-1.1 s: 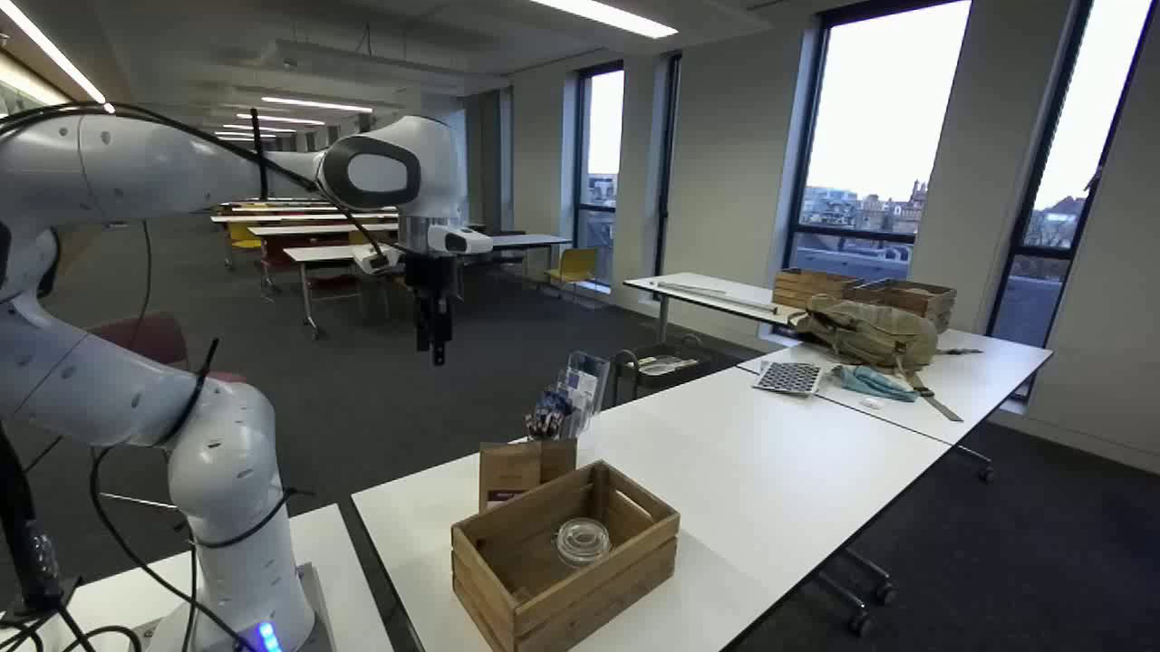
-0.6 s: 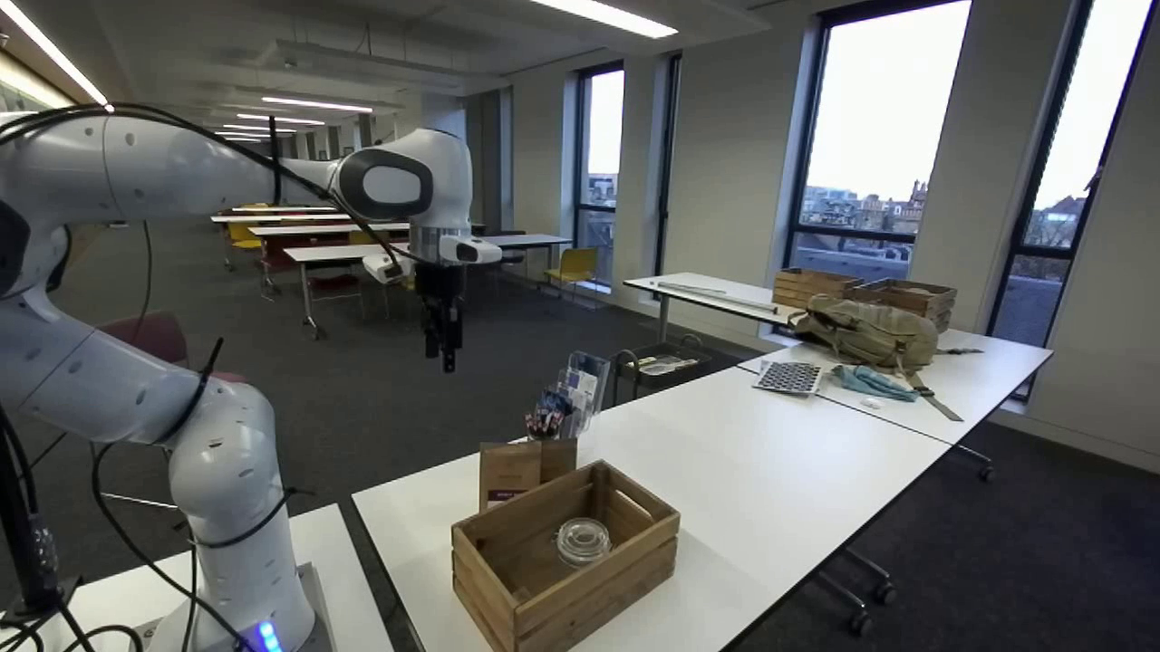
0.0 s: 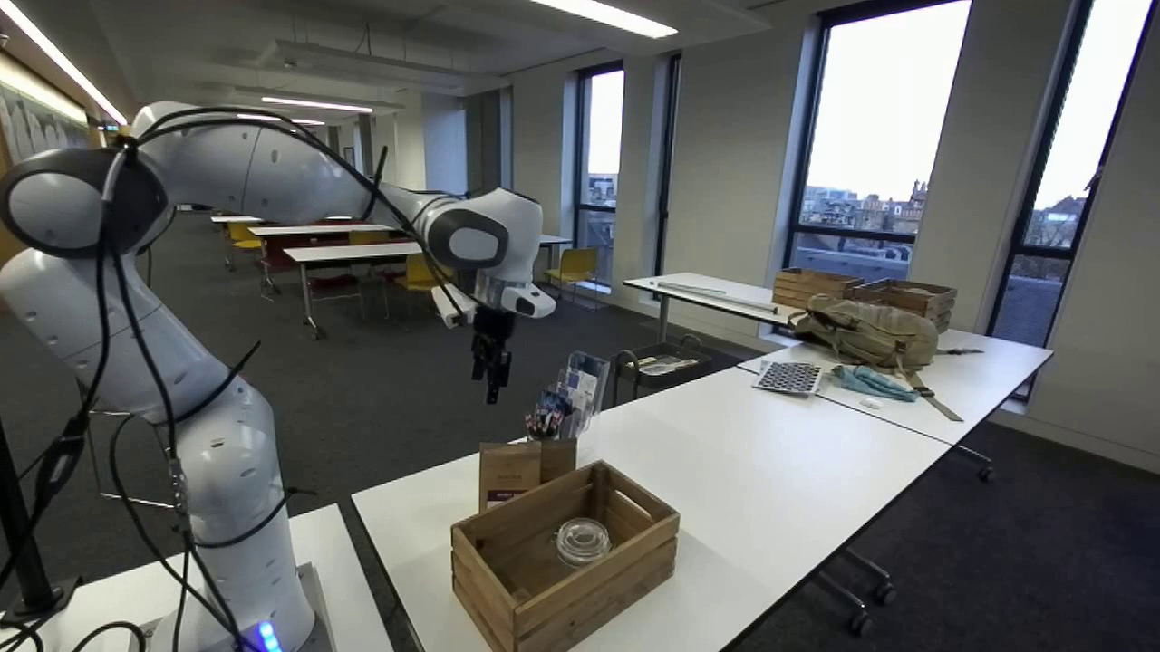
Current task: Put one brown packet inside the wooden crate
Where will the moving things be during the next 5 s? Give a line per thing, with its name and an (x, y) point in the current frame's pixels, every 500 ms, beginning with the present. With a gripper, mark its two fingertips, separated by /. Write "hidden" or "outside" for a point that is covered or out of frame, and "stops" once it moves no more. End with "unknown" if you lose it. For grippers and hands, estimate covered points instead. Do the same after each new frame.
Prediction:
brown paper packet with label: (509, 487) (509, 487) (509, 487) (509, 487) (509, 487) (509, 487) (509, 487) (509, 487) (510, 484) (514, 467) (521, 440)
gripper: (491, 405)/(479, 381) (499, 408)/(496, 381) (500, 415)/(497, 388) (501, 450)/(501, 422) (499, 464)/(500, 436) (498, 463)/(499, 435) (495, 461)/(495, 440) (494, 454)/(494, 450) (495, 451)/(495, 451) (506, 417)/(506, 417) (515, 380)/(515, 380)

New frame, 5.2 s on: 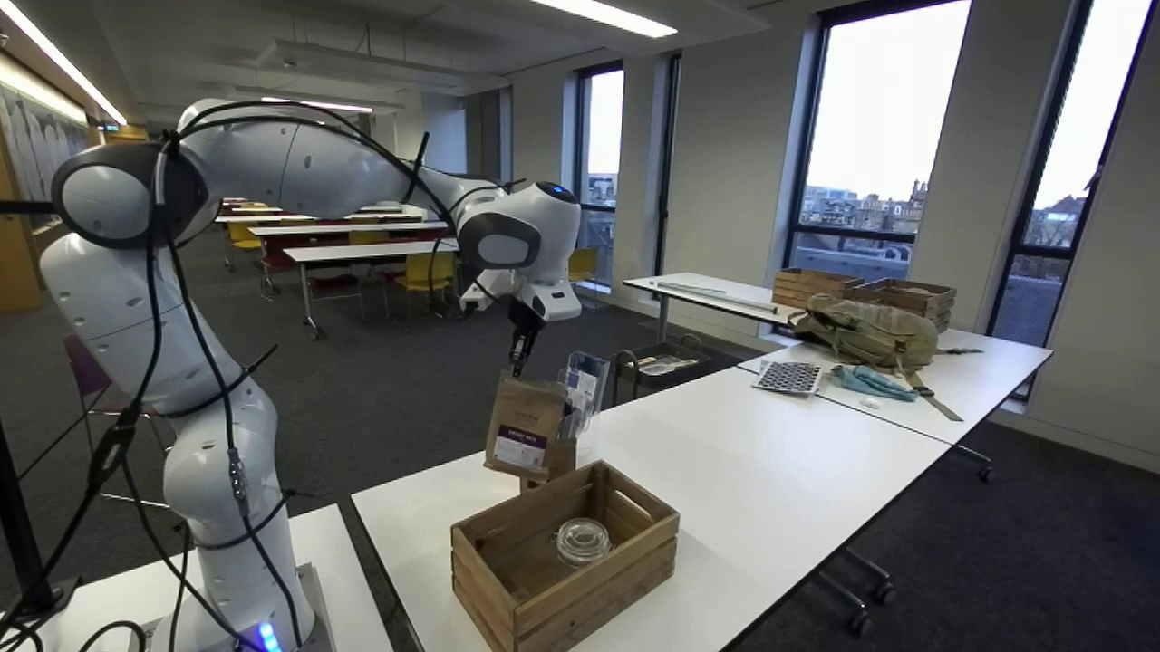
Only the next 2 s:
brown paper packet with label: (524, 429) (527, 440) (524, 502) (519, 523) (515, 545)
gripper: (518, 377)/(518, 377) (523, 388)/(523, 388) (523, 441)/(523, 441) (512, 453)/(514, 452) (490, 454)/(513, 441)

